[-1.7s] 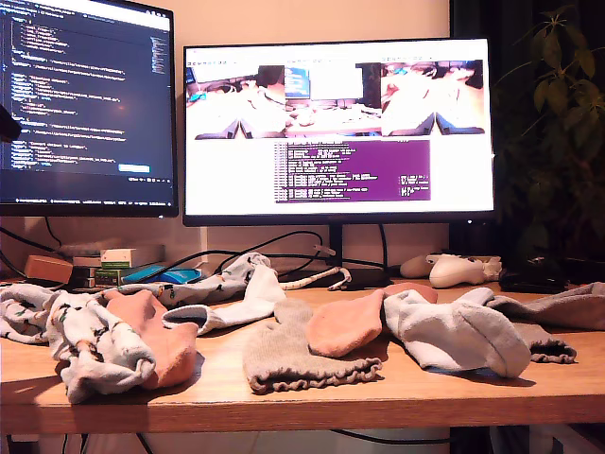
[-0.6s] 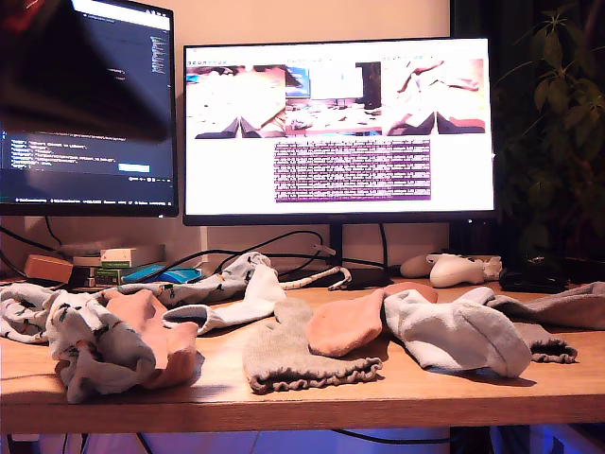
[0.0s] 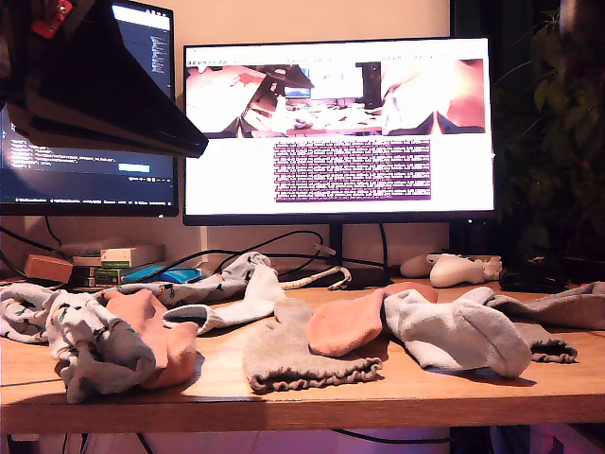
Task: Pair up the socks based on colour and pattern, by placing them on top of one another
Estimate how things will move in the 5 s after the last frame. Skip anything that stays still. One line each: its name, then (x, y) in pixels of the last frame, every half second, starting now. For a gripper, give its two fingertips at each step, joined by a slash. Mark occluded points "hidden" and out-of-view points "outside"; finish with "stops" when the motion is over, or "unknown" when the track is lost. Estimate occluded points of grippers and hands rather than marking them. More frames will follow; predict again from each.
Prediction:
grey-brown frilled sock: (558, 320) (558, 320) (559, 321) (560, 318) (562, 310) (564, 302) (567, 309) (571, 319) (570, 333) stops
left gripper: (208, 142)/(200, 156) (207, 144)/(199, 159) (206, 147)/(198, 161) (205, 150)/(197, 164) (203, 153)/(195, 167) (202, 156)/(193, 170) (201, 156)/(193, 170) (201, 156)/(193, 170) (193, 173)/(184, 188) (187, 181)/(178, 196) (184, 184)/(176, 198)
right gripper: outside outside outside (585, 284)/(603, 291) (591, 253)/(603, 259) (596, 222)/(603, 226) (597, 238)/(603, 241) (596, 266)/(603, 269) (574, 213)/(602, 215) (582, 232)/(596, 234) (576, 251)/(583, 253)

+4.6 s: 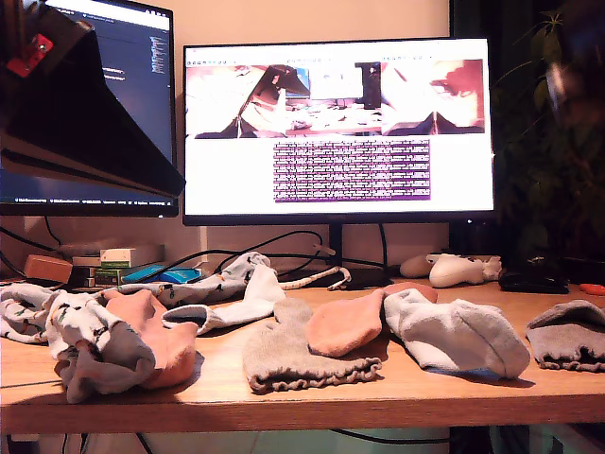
grey-brown frilled sock: (569, 336) (567, 331) (564, 327) (557, 323) (539, 323) (539, 323) (544, 325) (553, 325) stops
left gripper: (185, 183)/(177, 197) (184, 184)/(175, 198) (182, 186)/(174, 200) (181, 189)/(172, 202) (178, 194)/(170, 207) (178, 194)/(170, 207) (178, 195)/(170, 208) (181, 187)/(173, 200) (175, 172)/(168, 184) (163, 155)/(157, 167) (161, 149)/(156, 160)
right gripper: (586, 246)/(594, 248) (572, 254)/(579, 256) (557, 261)/(564, 263) (538, 267)/(544, 269) (510, 270)/(516, 272) (527, 283)/(533, 285) (535, 303)/(541, 304) (550, 312)/(557, 313) (551, 275)/(558, 276) (537, 215)/(543, 217) (479, 206)/(485, 209)

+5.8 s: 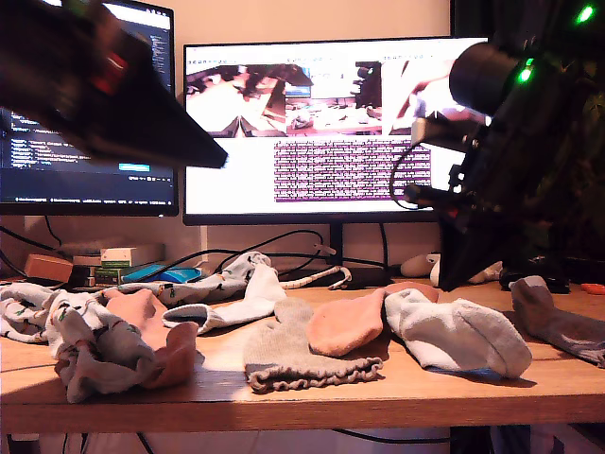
white sock: (458, 335) (460, 331) (467, 321) (464, 321) (448, 321) (423, 323) (413, 327) (403, 332) (435, 329) (483, 322) (482, 321)
pink sock: (360, 317) (360, 317) (360, 316) (360, 316) (359, 316) (355, 317) (346, 318) (337, 319) stops
beige frilled sock: (299, 353) (299, 353) (299, 352) (299, 352) (298, 352) (294, 352) (280, 352) (266, 352) (261, 352) stops
left gripper: (228, 156)/(222, 167) (309, 152)/(303, 164) (349, 185)/(345, 196) (358, 188)/(353, 199) (347, 182)/(342, 194) (331, 164)/(326, 176) (324, 165)/(318, 176) (316, 165)/(311, 177) (314, 162)/(309, 173) (315, 157)/(310, 168) (302, 152)/(298, 162)
right gripper: (441, 288)/(447, 291) (468, 315)/(475, 317) (459, 297)/(466, 299) (444, 281)/(450, 283) (429, 297)/(436, 298) (411, 302)/(418, 303) (413, 313)/(419, 314) (414, 325)/(420, 326) (439, 320)/(446, 321) (469, 308)/(476, 309) (460, 289)/(467, 290)

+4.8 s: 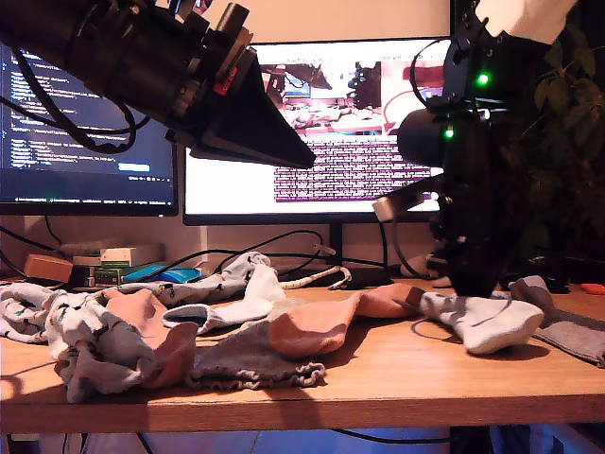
pink sock: (337, 319) (337, 319) (337, 319) (337, 319) (337, 319) (337, 319) (337, 321) (336, 322) (336, 323) (335, 323) (353, 325)
left gripper: (315, 157)/(310, 168) (283, 144)/(279, 153) (251, 125)/(246, 134) (236, 120)/(231, 129) (232, 127)/(226, 136) (228, 133)/(222, 142) stops
right gripper: (469, 306)/(475, 307) (447, 263)/(453, 263) (448, 219)/(453, 220) (452, 227)/(457, 228) (437, 265)/(448, 268) (408, 287)/(430, 294) (377, 289)/(406, 302) (347, 292)/(381, 310) (330, 293)/(369, 312) (332, 301)/(365, 311) (351, 321)/(369, 323)

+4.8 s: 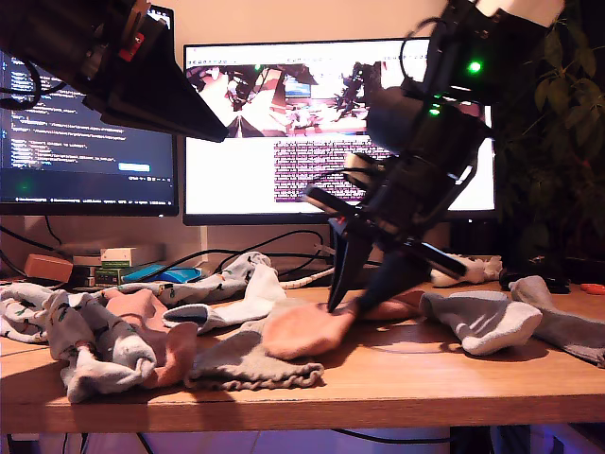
white sock: (481, 321) (481, 321) (481, 321) (481, 321) (481, 321) (481, 321) (480, 322) (477, 324) (474, 327) (470, 335) (469, 338)
pink sock: (334, 323) (381, 328) (392, 332) (378, 334) (368, 336) stops
left gripper: (228, 132)/(222, 142) (230, 129)/(225, 138) (232, 125)/(227, 134) (235, 119)/(230, 129) (237, 116)/(231, 126) (237, 117)/(231, 127) (235, 119)/(229, 128) (232, 119)/(226, 129) (227, 122)/(221, 131) (214, 130)/(208, 140) (212, 154)/(206, 161)
right gripper: (330, 313)/(354, 315) (383, 333)/(393, 334) (394, 335)/(402, 335) (378, 325)/(391, 325) (374, 314)/(390, 314) (420, 301)/(430, 302) (451, 297)/(457, 298) (457, 306)/(464, 307) (461, 316)/(468, 317) (452, 325)/(460, 326) (445, 256)/(453, 257)

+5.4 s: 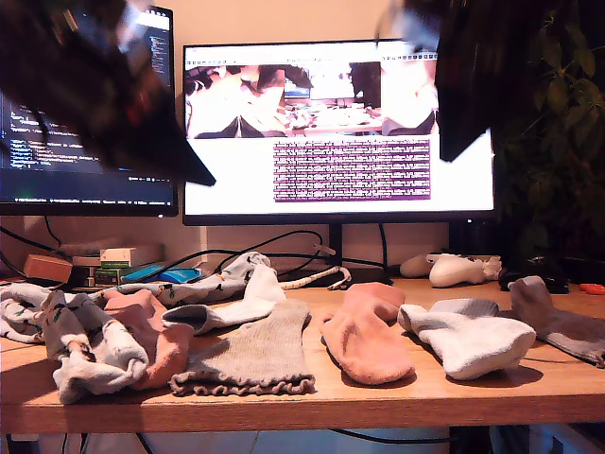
beige frilled sock: (256, 355) (256, 355) (256, 355) (256, 355) (256, 355) (255, 356) (254, 357) (250, 331) (258, 264) (309, 200) (327, 192)
left gripper: (216, 181)/(212, 186) (236, 212)/(230, 219) (255, 223)/(248, 229) (282, 282)/(250, 283) (284, 307)/(256, 308) (279, 324)/(262, 325) (274, 340)/(268, 341) (268, 301)/(263, 303) (286, 206)/(280, 208) (341, 133)/(334, 137) (358, 124)/(352, 129)
right gripper: (441, 160)/(448, 162) (439, 74)/(446, 77) outside outside outside outside outside outside (459, 132)/(465, 145) (404, 123)/(418, 159) (382, 92)/(394, 130)

